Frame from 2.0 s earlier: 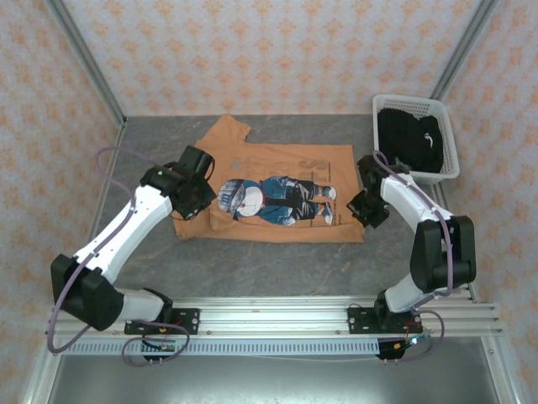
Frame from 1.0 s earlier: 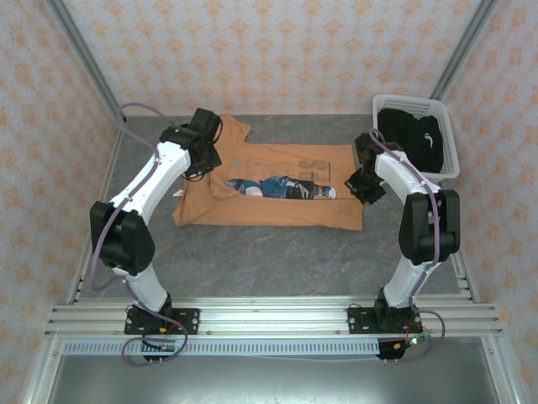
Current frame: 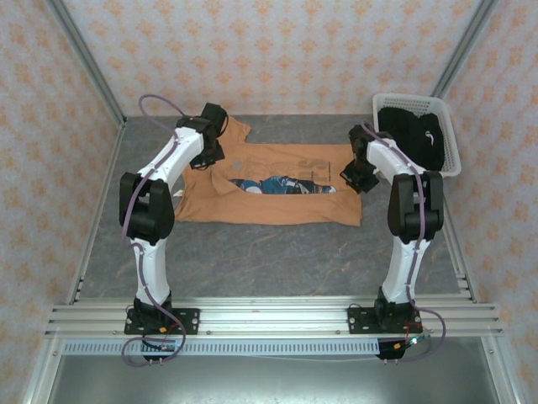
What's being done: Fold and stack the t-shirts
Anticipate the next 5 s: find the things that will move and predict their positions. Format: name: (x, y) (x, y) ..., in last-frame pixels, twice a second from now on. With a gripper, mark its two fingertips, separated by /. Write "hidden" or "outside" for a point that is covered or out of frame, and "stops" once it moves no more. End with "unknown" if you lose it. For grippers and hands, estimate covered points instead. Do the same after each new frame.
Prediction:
orange t-shirt: (266, 180) (266, 180) (266, 180) (264, 181) (257, 199) (255, 200) stops
robot's left gripper: (204, 162)/(204, 162) (182, 180)/(196, 174) (172, 224)/(187, 216) (176, 213)/(176, 213) (164, 232)/(164, 232) (161, 220)/(175, 209) (192, 220)/(205, 210) (209, 204)/(210, 204) (219, 197)/(220, 197) (210, 186)/(226, 182) (190, 218)/(201, 212)
robot's right gripper: (355, 190)/(355, 190) (357, 183)/(368, 193) (351, 217)/(365, 228) (355, 221)/(356, 222) (358, 238)/(362, 241) (352, 218)/(359, 225) (342, 213)/(349, 219) (344, 215)/(348, 218) (346, 213)/(349, 216) (340, 212)/(346, 218) (340, 217)/(346, 222)

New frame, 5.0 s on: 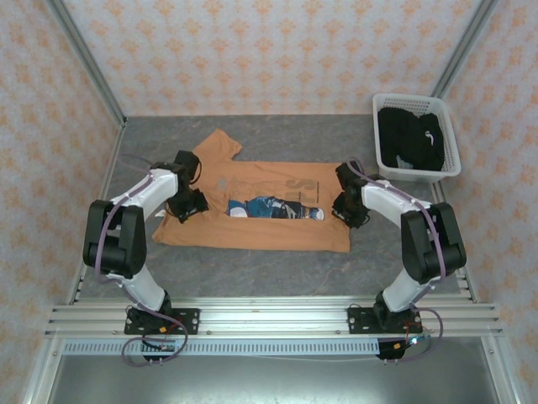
orange t-shirt: (253, 201) (253, 201) (251, 202) (250, 204) (248, 215) stops
robot's left gripper: (190, 218)/(201, 213) (185, 221)/(196, 216) (168, 225)/(174, 222) (166, 245)/(171, 242) (160, 255)/(165, 250) (181, 158)/(192, 150) (193, 143)/(204, 135) (197, 144)/(208, 138) (199, 146)/(201, 145) (204, 148)/(204, 148) (204, 142)/(204, 141)
robot's right gripper: (340, 217)/(346, 222) (343, 219)/(343, 219) (348, 216)/(350, 218) (328, 232)/(333, 235) (328, 240)/(337, 244) (320, 171)/(330, 178) (319, 163)/(330, 170) (321, 168)/(332, 175) (326, 167)/(337, 174) (329, 162)/(338, 168) (330, 168)/(338, 173)

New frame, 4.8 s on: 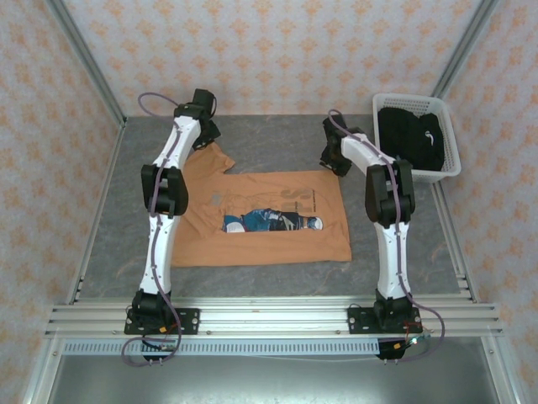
orange t-shirt: (248, 215) (248, 215) (249, 216) (251, 224) (252, 232) (252, 234) stops
robot's left gripper: (204, 142)/(205, 142) (204, 144)/(204, 144) (194, 147)/(194, 147) (176, 187)/(176, 187) (168, 235)/(168, 234) (164, 247)/(164, 247) (167, 263)/(167, 263) (159, 239)/(171, 230) (158, 216)/(168, 208) (164, 209)/(165, 209) (153, 212)/(158, 208)
robot's right gripper: (329, 166)/(338, 171) (335, 171)/(336, 172) (334, 167)/(335, 167) (337, 178)/(338, 178) (343, 203)/(343, 203) (345, 216)/(345, 216) (346, 221)/(349, 223) (346, 218)/(349, 220) (332, 223)/(337, 226) (332, 222)/(340, 227) (335, 222)/(343, 227)

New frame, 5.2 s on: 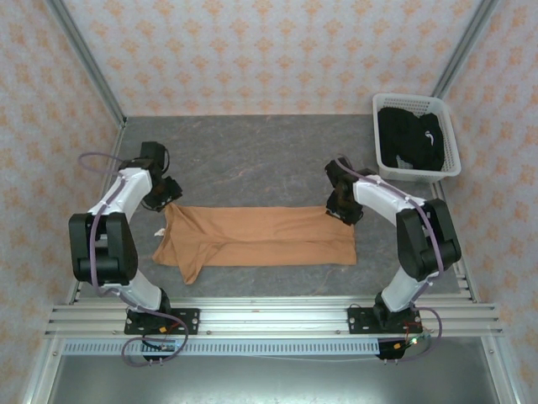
robot's left gripper: (165, 205)/(174, 199) (166, 209)/(176, 204) (169, 211)/(169, 211) (158, 221)/(167, 216) (164, 255)/(177, 245) (179, 292)/(188, 279) (184, 279)/(184, 278) (191, 274)/(191, 274) (202, 260)/(202, 260) (206, 259)/(207, 259) (209, 261)/(209, 260)
robot's right gripper: (335, 215)/(344, 220) (330, 214)/(339, 219) (330, 214)/(338, 218) (332, 218)/(340, 222) (323, 210)/(333, 213) (317, 210)/(326, 213) stops

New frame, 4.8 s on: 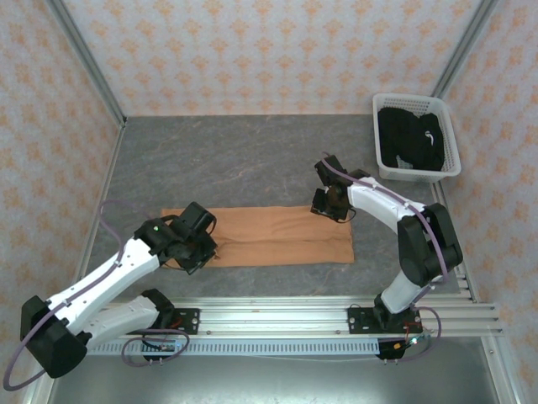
orange t-shirt: (253, 237) (253, 237) (253, 237) (253, 237) (253, 237) (256, 228) (268, 208) (280, 194) stops
robot's left gripper: (209, 256)/(210, 256) (199, 263)/(200, 263) (175, 250)/(176, 249) (164, 252)/(165, 251) (155, 240)/(169, 229) (190, 252)/(196, 246) (219, 173)/(224, 169) (252, 142)/(261, 134) (229, 175)/(242, 167) (250, 268)/(264, 262) (255, 268)/(260, 265)
robot's right gripper: (317, 211)/(326, 214) (318, 212)/(327, 215) (318, 211)/(327, 214) (321, 217)/(331, 221) (333, 216)/(342, 221) (330, 211)/(336, 213) (341, 230)/(346, 233) (300, 244)/(308, 251) (324, 227)/(337, 236) (313, 246)/(327, 252) (311, 252)/(322, 257)

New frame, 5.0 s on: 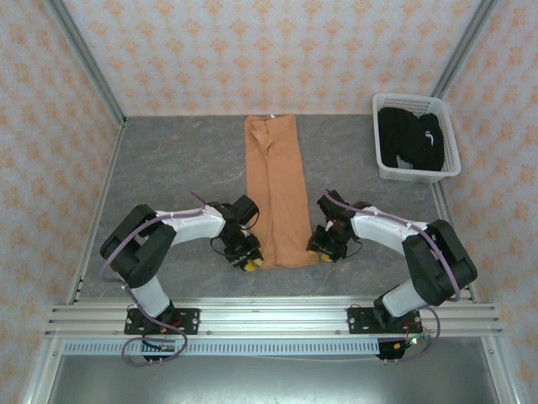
orange t-shirt: (279, 194) (280, 194) (278, 188) (277, 181) (276, 176) (276, 173) (276, 173) (276, 173) (277, 170) (278, 196) (277, 205)
robot's left gripper: (256, 268)/(260, 265) (263, 264)/(263, 263) (249, 272)/(249, 272) (257, 214)/(257, 214) (257, 178)/(257, 178) (253, 179)/(258, 174) (231, 209)/(246, 195) (245, 227)/(254, 216) (254, 211)/(255, 210) (253, 244)/(253, 243) (247, 228)/(247, 228)
robot's right gripper: (311, 252)/(321, 257) (315, 259)/(315, 259) (311, 266)/(311, 266) (310, 213)/(311, 213) (304, 180)/(304, 180) (300, 174)/(305, 178) (311, 183)/(327, 193) (299, 211)/(312, 220) (301, 212)/(301, 212) (308, 238)/(308, 238) (309, 217)/(309, 217)

